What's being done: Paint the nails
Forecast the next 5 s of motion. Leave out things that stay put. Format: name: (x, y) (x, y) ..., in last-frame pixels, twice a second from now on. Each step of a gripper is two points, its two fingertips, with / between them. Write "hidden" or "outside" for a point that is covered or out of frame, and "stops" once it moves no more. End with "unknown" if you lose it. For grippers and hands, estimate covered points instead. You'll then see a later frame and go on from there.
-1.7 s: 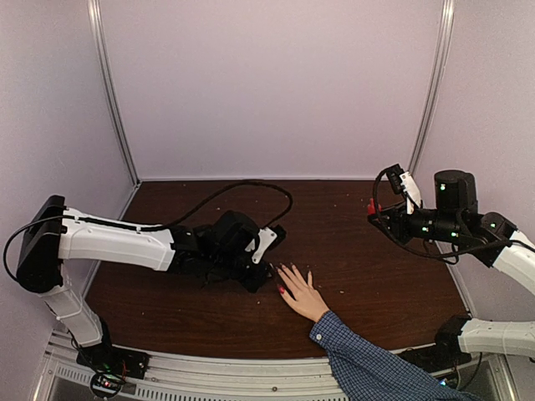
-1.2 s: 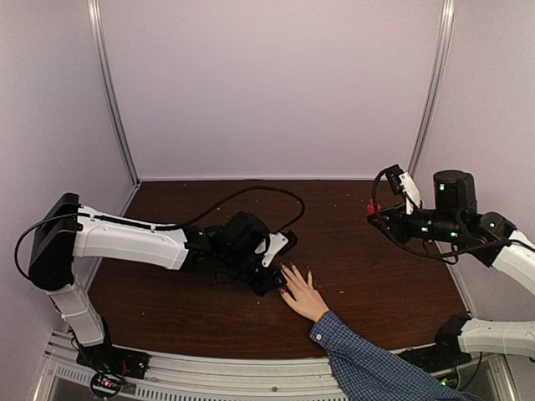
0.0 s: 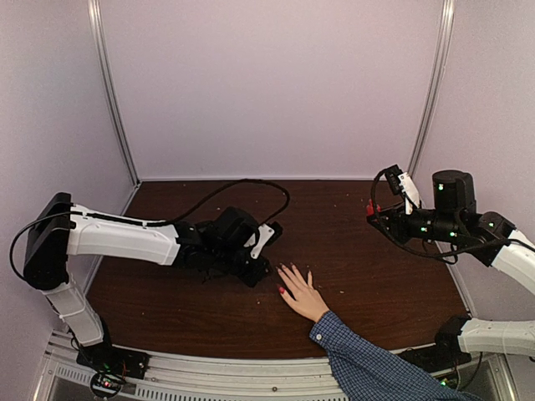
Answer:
red nail polish bottle: (374, 209) (374, 209) (374, 209) (374, 209) (373, 209) (367, 211) (349, 218) (333, 234) (318, 259) (315, 264) (313, 265)
white nail polish brush cap: (268, 268) (273, 270) (275, 273) (273, 271) (264, 264) (246, 243) (231, 228) (238, 224) (268, 233) (284, 247) (290, 246)
robot's left gripper: (266, 268)/(270, 271) (273, 273)/(276, 276) (277, 278)/(280, 281) (272, 276)/(276, 279) (265, 269)/(269, 272) (244, 244)/(248, 246) (224, 230)/(227, 232) (235, 220)/(237, 222) (268, 232)/(270, 237) (285, 247)/(287, 252) (291, 246)/(293, 251)
robot's right gripper: (369, 219)/(373, 216) (369, 219)/(373, 216) (369, 219)/(373, 216) (369, 219)/(373, 216) (368, 219)/(373, 216) (363, 219)/(367, 217) (349, 226)/(351, 222) (328, 248)/(329, 241) (319, 271)/(320, 262) (316, 276)/(318, 267) (315, 276)/(316, 267)

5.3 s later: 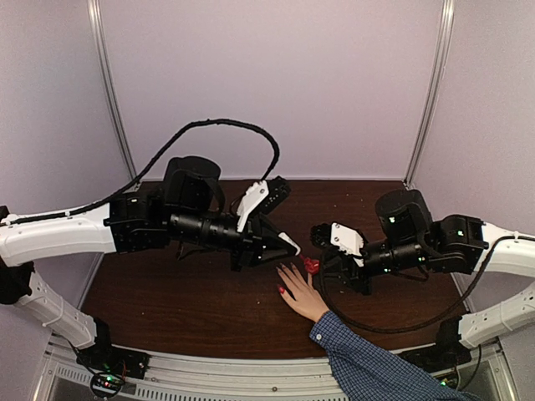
red nail polish bottle: (312, 265) (312, 265) (312, 265) (311, 263) (310, 264) (310, 269) (309, 274) (304, 260) (308, 231) (311, 213) (311, 215)
white nail polish brush cap: (291, 245) (292, 245) (294, 246) (297, 248) (298, 251) (298, 256) (298, 261) (297, 246) (303, 214) (307, 194) (306, 196)
robot's left gripper: (293, 246)/(295, 251) (295, 245)/(296, 251) (296, 247)/(298, 252) (300, 250)/(301, 256) (303, 255)/(304, 260) (307, 265)/(307, 272) (305, 268)/(303, 276) (303, 253)/(300, 275) (276, 213)/(284, 229) (285, 190)/(296, 200) (295, 193)/(305, 202)
robot's right gripper: (314, 277)/(315, 268) (314, 277)/(315, 269) (314, 276)/(315, 267) (310, 272)/(311, 263) (311, 274)/(312, 265) (313, 285)/(313, 276) (309, 289)/(307, 280) (301, 271)/(300, 261) (309, 224)/(313, 216) (308, 222)/(314, 216) (305, 226)/(310, 219)

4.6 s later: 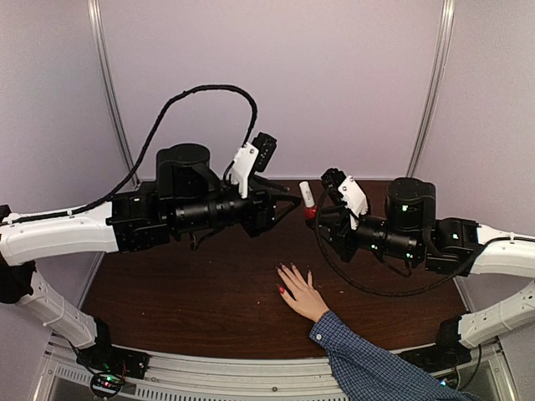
red nail polish bottle: (311, 212) (311, 216) (310, 219) (314, 225) (317, 236) (317, 242) (308, 216) (306, 208) (306, 205) (308, 207) (311, 216)
white nail polish brush cap: (307, 194) (306, 197) (305, 201) (310, 205) (316, 213) (318, 219) (306, 196) (302, 189) (301, 188) (303, 188) (306, 195)
robot's left gripper: (288, 190)/(299, 200) (298, 193)/(307, 201) (306, 198)/(310, 201) (317, 202)/(319, 207) (323, 210)/(323, 217) (328, 223)/(325, 230) (288, 198)/(291, 218) (289, 184)/(301, 197) (300, 185)/(307, 192) (306, 189)/(310, 193) (312, 198)/(313, 203)
robot's right gripper: (308, 221)/(313, 215) (304, 227)/(309, 220) (304, 230)/(309, 223) (309, 236)/(312, 228) (310, 247)/(310, 238) (312, 260)/(310, 249) (304, 222)/(307, 214) (300, 216)/(305, 210) (301, 214)/(306, 208) (303, 217)/(307, 210) (304, 227)/(307, 219)

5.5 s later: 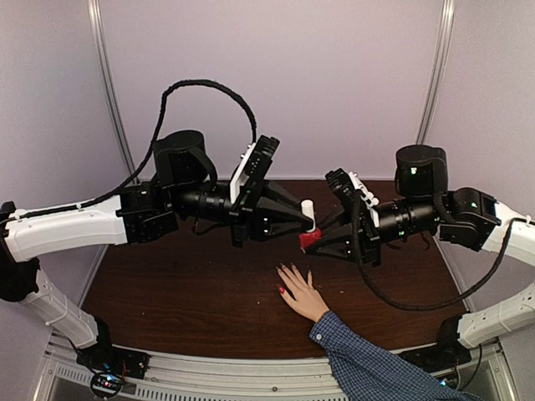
red nail polish bottle: (310, 239) (304, 235) (304, 206) (304, 201) (304, 203) (303, 209) (306, 228) (306, 217) (304, 201) (306, 197) (307, 196)
white nail polish brush cap: (308, 216) (301, 215) (302, 187) (300, 183) (299, 187) (300, 190) (304, 206) (302, 196) (298, 182) stops
robot's left gripper: (314, 217)/(313, 224) (311, 220)/(307, 235) (282, 186)/(289, 202) (288, 186)/(299, 196) (299, 177)/(303, 180) (304, 183)/(307, 186) (313, 199)/(311, 206) (301, 192)/(297, 204) (273, 168)/(281, 178) (281, 175)/(292, 181) (296, 172)/(303, 175)
robot's right gripper: (306, 249)/(304, 240) (300, 248)/(298, 239) (302, 213)/(305, 206) (301, 211)/(305, 205) (298, 214)/(303, 208) (298, 221)/(301, 214) (304, 240)/(302, 232) (305, 237)/(303, 228) (301, 209)/(305, 202) (305, 203)/(310, 197) (303, 203)/(308, 197)

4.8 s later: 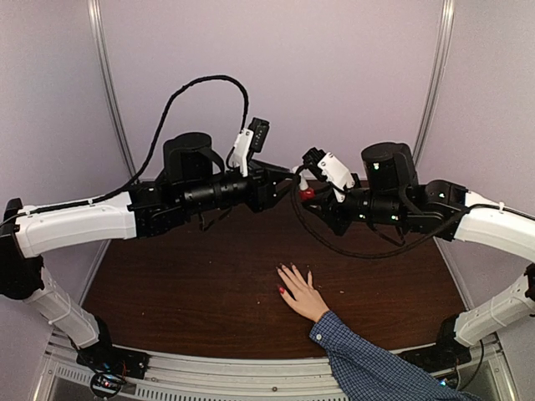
red nail polish bottle: (307, 195) (307, 197) (308, 199) (305, 212) (305, 206) (305, 190) (302, 188) (301, 189) (302, 191) (303, 195) (305, 201)
white nail polish brush cap: (299, 178) (300, 179) (301, 180) (302, 189) (303, 182) (303, 169) (297, 170) (296, 173) (297, 173) (299, 174) (302, 177)
robot's left gripper: (289, 173)/(299, 179) (300, 174)/(303, 176) (304, 175)/(307, 177) (310, 187)/(309, 191) (310, 191)/(305, 199) (277, 169)/(282, 180) (285, 167)/(295, 173) (294, 172)/(299, 175) (296, 175)/(299, 177) (305, 179)/(305, 183) (305, 183)/(304, 189)
robot's right gripper: (304, 204)/(310, 198) (303, 203)/(309, 197) (303, 206)/(307, 199) (302, 223)/(302, 215) (302, 227)/(299, 219) (303, 196)/(306, 190) (299, 197)/(304, 192) (297, 200)/(302, 195) (296, 202)/(301, 197) (301, 210)/(302, 204) (302, 216)/(301, 208)

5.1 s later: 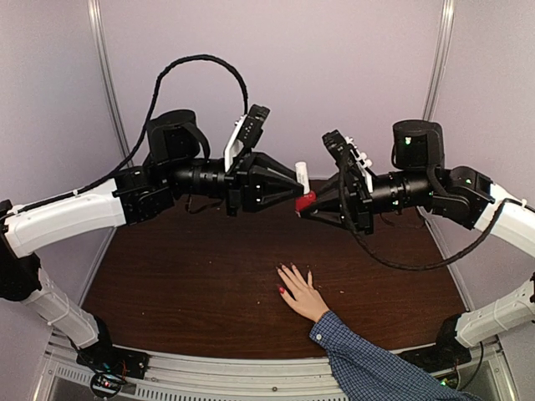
red nail polish bottle: (305, 201) (301, 184) (298, 185) (298, 185) (302, 190) (304, 196) (302, 192) (299, 186) (297, 187) (295, 188) (296, 198)
white nail polish brush cap: (302, 178) (297, 165) (293, 167) (292, 167) (297, 169) (301, 173) (298, 171) (294, 168) (292, 172) (291, 171) (292, 177)
robot's left gripper: (304, 183)/(303, 191) (285, 167)/(292, 175) (288, 174)/(297, 179) (291, 174)/(295, 176) (296, 174)/(299, 177) (304, 185)/(304, 189) (289, 178)/(295, 187) (285, 167)/(295, 174) (292, 168)/(297, 171) (294, 169)/(297, 172) (300, 176)/(301, 180)
robot's right gripper: (302, 212)/(301, 204) (297, 193)/(301, 188) (293, 196)/(298, 191) (293, 196)/(297, 190) (295, 197)/(298, 191) (301, 212)/(300, 205) (297, 198)/(299, 192) (296, 195)/(300, 190) (294, 197)/(299, 192) (292, 197)/(297, 192) (295, 209)/(295, 202)

